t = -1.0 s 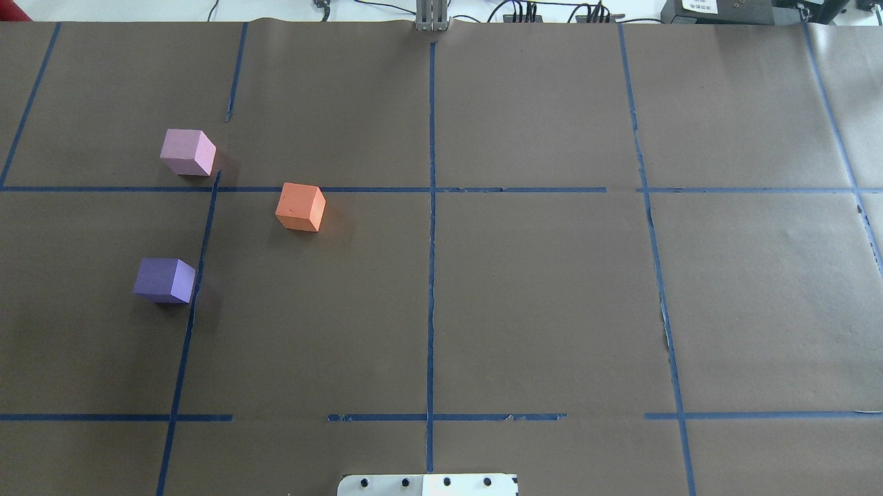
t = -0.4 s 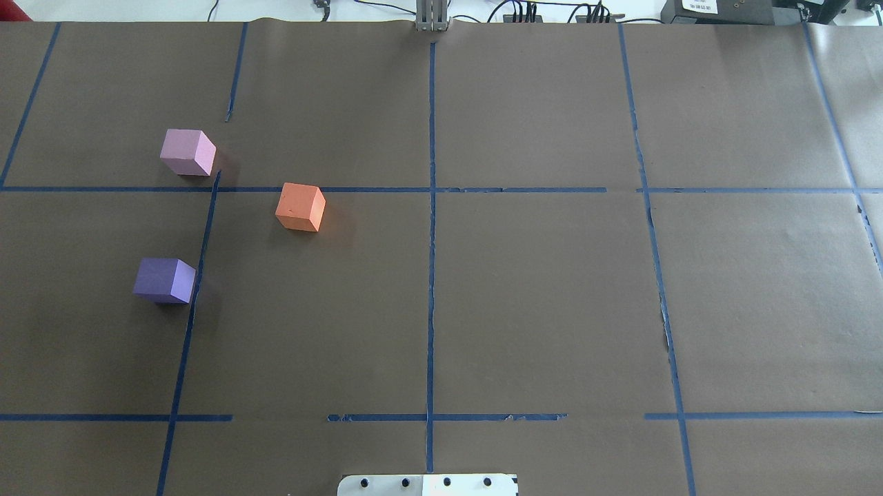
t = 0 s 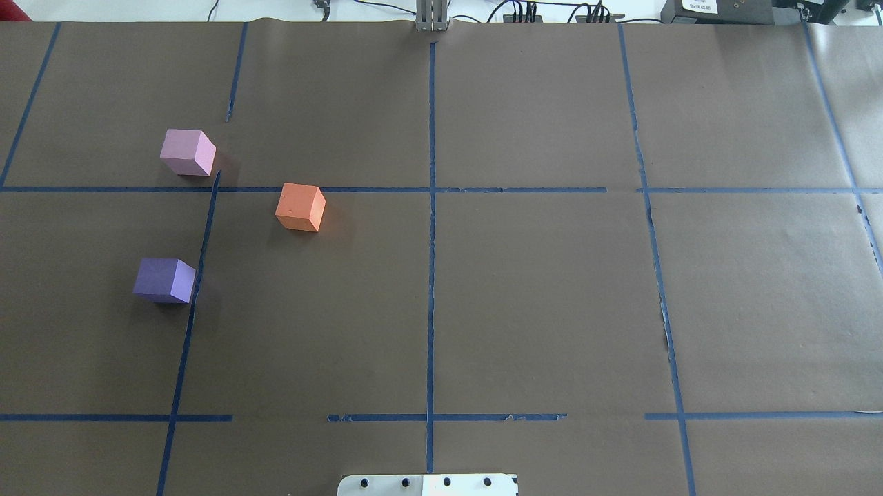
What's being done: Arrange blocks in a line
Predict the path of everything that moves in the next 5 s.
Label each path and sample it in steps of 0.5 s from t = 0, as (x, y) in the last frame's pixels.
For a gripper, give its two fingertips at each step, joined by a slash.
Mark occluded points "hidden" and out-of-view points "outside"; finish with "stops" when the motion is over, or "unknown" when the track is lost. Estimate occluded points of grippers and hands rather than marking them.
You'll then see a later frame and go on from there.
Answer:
orange block: (301, 207) (301, 207) (301, 207) (301, 207) (301, 207) (302, 207) (285, 204) (215, 206) (179, 212) stops
robot's left gripper: outside (80, 134)/(123, 151) (251, 179)/(299, 189) (282, 199)/(331, 203) (273, 198)/(323, 202) (279, 215)/(327, 220) (277, 214)/(307, 216) (192, 209)/(220, 210) (161, 227)/(190, 229) (138, 211)/(188, 212) (22, 134)/(79, 143)

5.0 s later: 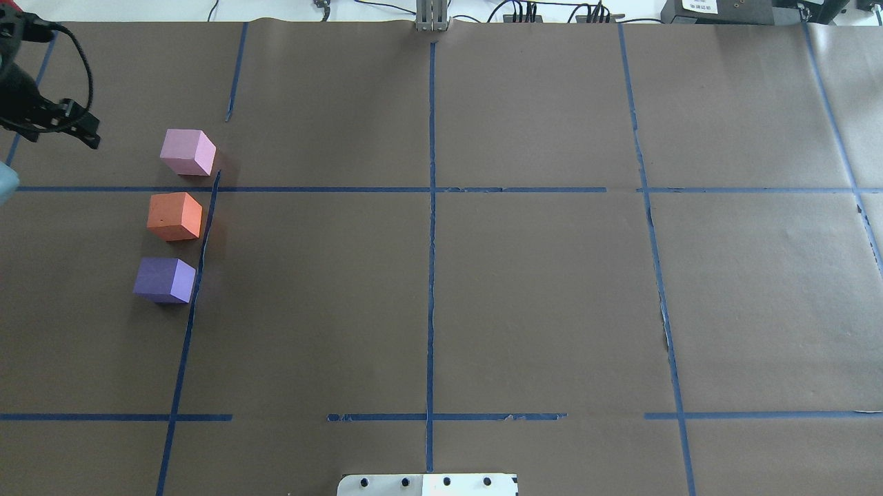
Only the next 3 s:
robot's left gripper: (36, 139)/(91, 147) outside outside stops

